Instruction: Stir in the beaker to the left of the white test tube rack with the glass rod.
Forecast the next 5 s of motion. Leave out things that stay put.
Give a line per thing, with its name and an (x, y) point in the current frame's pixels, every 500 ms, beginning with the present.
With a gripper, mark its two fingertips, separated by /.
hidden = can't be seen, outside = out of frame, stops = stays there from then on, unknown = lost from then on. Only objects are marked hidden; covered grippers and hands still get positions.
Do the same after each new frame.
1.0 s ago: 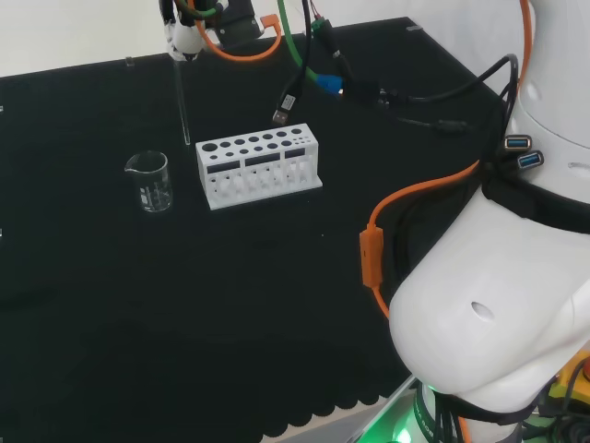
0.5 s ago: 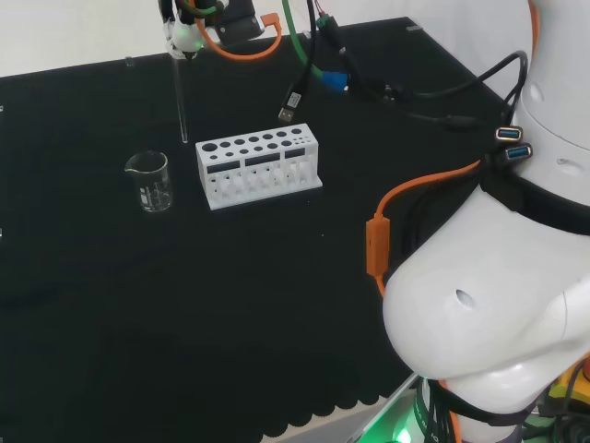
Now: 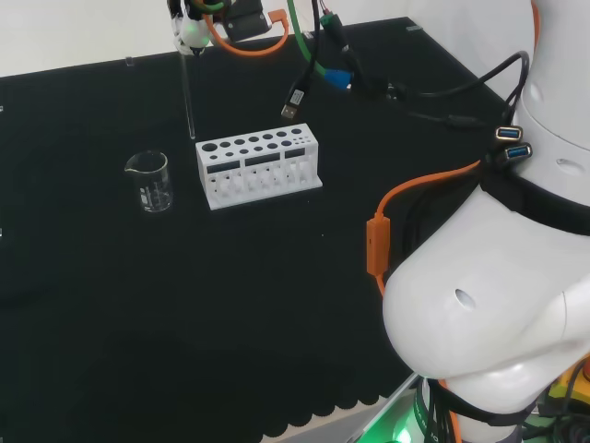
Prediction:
glass stirring rod: (187, 90) (167, 89) (139, 96) (128, 106) (137, 119) (142, 140) (142, 151) (137, 147) (141, 145) (149, 144) (156, 142)
robot gripper: (181, 49)/(189, 54) (162, 47)/(170, 52) (133, 52)/(141, 57) (121, 64)/(129, 69) (128, 77)/(135, 82) (132, 97)/(139, 103) (132, 107)/(138, 114) (127, 104)/(134, 111) (132, 103)/(140, 109) (141, 102)/(148, 108) (149, 101)/(157, 107)

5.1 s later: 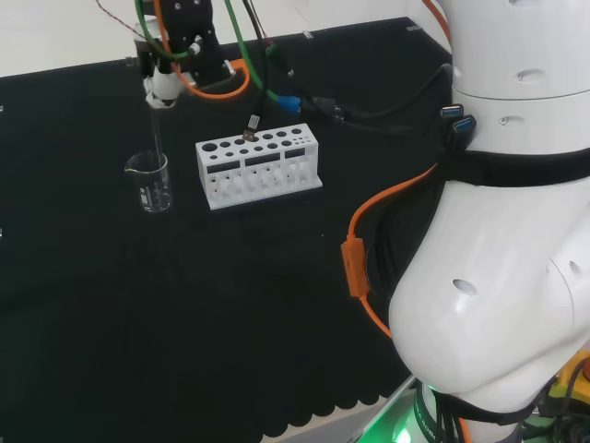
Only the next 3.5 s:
glass stirring rod: (158, 142) (141, 152) (129, 147) (133, 141) (147, 138) (154, 140) (151, 140) (148, 139)
robot gripper: (151, 101)/(159, 107) (133, 110)/(140, 115) (118, 105)/(124, 112) (121, 101)/(128, 107) (135, 97)/(142, 104) (145, 98)/(151, 104) stops

